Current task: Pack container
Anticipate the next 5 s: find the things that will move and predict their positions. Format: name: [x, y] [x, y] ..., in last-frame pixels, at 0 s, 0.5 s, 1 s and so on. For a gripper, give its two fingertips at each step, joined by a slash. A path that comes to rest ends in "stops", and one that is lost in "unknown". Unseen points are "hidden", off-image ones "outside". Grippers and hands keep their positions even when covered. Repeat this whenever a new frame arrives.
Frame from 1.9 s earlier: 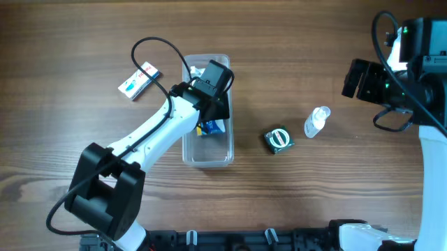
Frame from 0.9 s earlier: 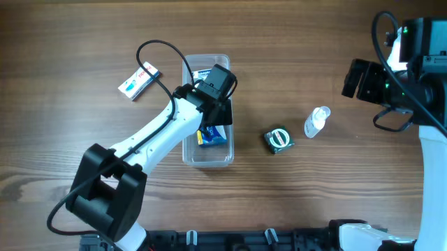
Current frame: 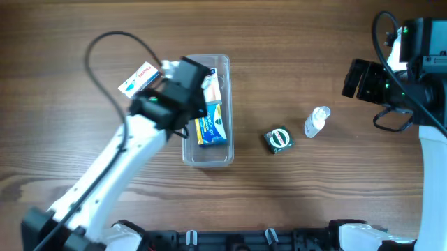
left gripper: [173, 110]/[203, 115] [112, 106]/[132, 89] [118, 91]/[140, 88] [125, 84]/[147, 94] [128, 84]/[148, 99] [128, 84]/[148, 100] [129, 84]/[150, 100] [133, 83]/[154, 97] [135, 84]/[153, 91] [135, 86]/[152, 93] [135, 82]/[155, 88]

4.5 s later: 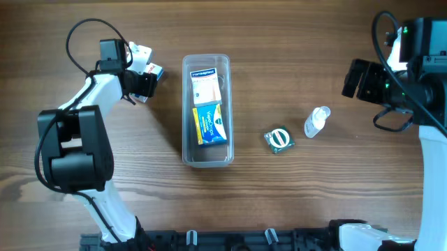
white Panadol box: [147, 82] [147, 82] [146, 82] [146, 82] [146, 82] [145, 82] [158, 68] [182, 62] [206, 79] [215, 104] [215, 109]
left gripper: [135, 86]/[152, 93] [135, 82]/[155, 88] [134, 78]/[158, 83] [131, 80]/[154, 84] [130, 88]/[151, 93] [132, 89]/[150, 95] [145, 82]/[162, 86] [168, 81]/[185, 85] [195, 95]/[212, 98] [206, 104]/[223, 105] [206, 104]/[223, 105]

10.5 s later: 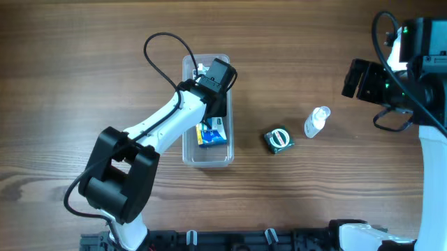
left gripper: [200, 114]/[221, 114] [200, 109]/[223, 109] [158, 99]/[180, 92] [99, 92]/[119, 76] stops
right gripper: [347, 95]/[391, 107] [347, 95]/[391, 107] [347, 95]/[391, 107] [347, 95]/[391, 107] [341, 90]/[388, 103] [294, 119]/[341, 119] [270, 134]/[312, 127] [263, 139]/[300, 132] [263, 143]/[297, 135] [267, 143]/[295, 137] [269, 144]/[295, 139]

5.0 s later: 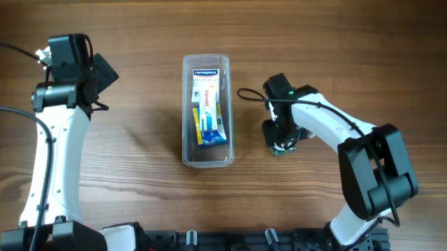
small dark green box with white ring: [282, 142] [268, 122] [254, 102] [236, 117] [218, 131] [206, 144] [204, 150] [204, 151] [202, 152] [201, 155] [199, 156]
right gripper: [269, 144]/[295, 139] [255, 123]/[282, 119] [242, 102]/[269, 98] [222, 117]/[250, 114] [203, 133]/[231, 130] [191, 146]/[218, 143] [190, 153]/[218, 149] [189, 154]/[218, 151] [186, 154]/[219, 151] [182, 154]/[221, 150] [181, 152]/[221, 149]

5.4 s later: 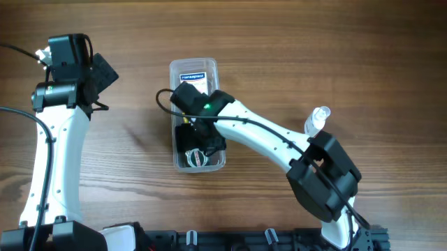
small dark green box with white ring: [197, 158] [204, 158] [207, 158] stops
right gripper: [181, 151]/[221, 147] [184, 145]/[225, 139] [201, 128]/[244, 122] [240, 95]/[286, 91] [288, 84]/[334, 86] [297, 98]/[346, 107] [296, 109]/[344, 119] [301, 112]/[341, 120] [308, 114]/[342, 121] [311, 115]/[337, 120] [312, 115]/[332, 119]

